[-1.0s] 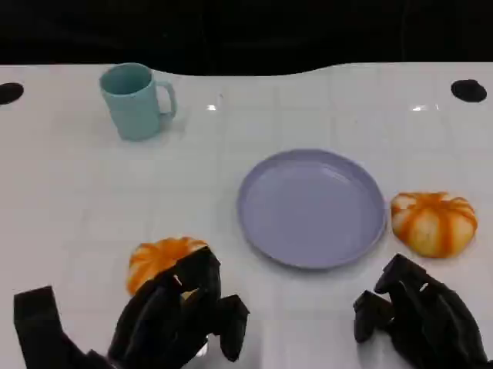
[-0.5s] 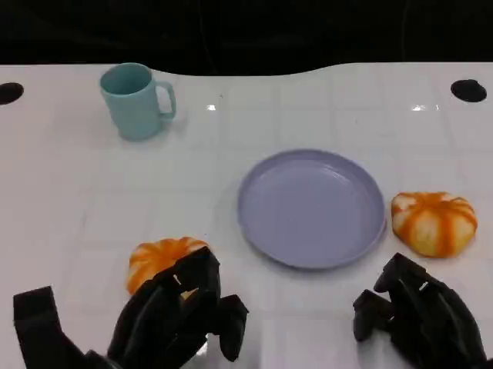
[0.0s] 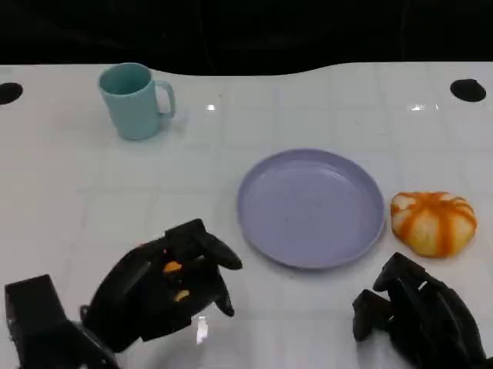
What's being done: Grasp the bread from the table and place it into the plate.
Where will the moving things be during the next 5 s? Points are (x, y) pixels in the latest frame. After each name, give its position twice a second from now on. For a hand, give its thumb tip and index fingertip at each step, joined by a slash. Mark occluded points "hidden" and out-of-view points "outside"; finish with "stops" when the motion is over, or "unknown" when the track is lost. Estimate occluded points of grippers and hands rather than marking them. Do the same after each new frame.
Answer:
orange striped bread bun: (172, 275) (172, 275) (175, 273) (189, 254) (216, 215) (242, 176) (277, 191) (314, 218) (314, 228) stops
left robot hand: (231, 314)/(240, 266) (179, 320)/(215, 234) (165, 318)/(203, 239) (181, 292)/(211, 228) (211, 250)/(232, 190) (241, 208)/(254, 151) (263, 210)/(287, 154) (283, 222)/(324, 166) (284, 218)/(316, 157) (275, 244)/(284, 193) (236, 320)/(223, 283)

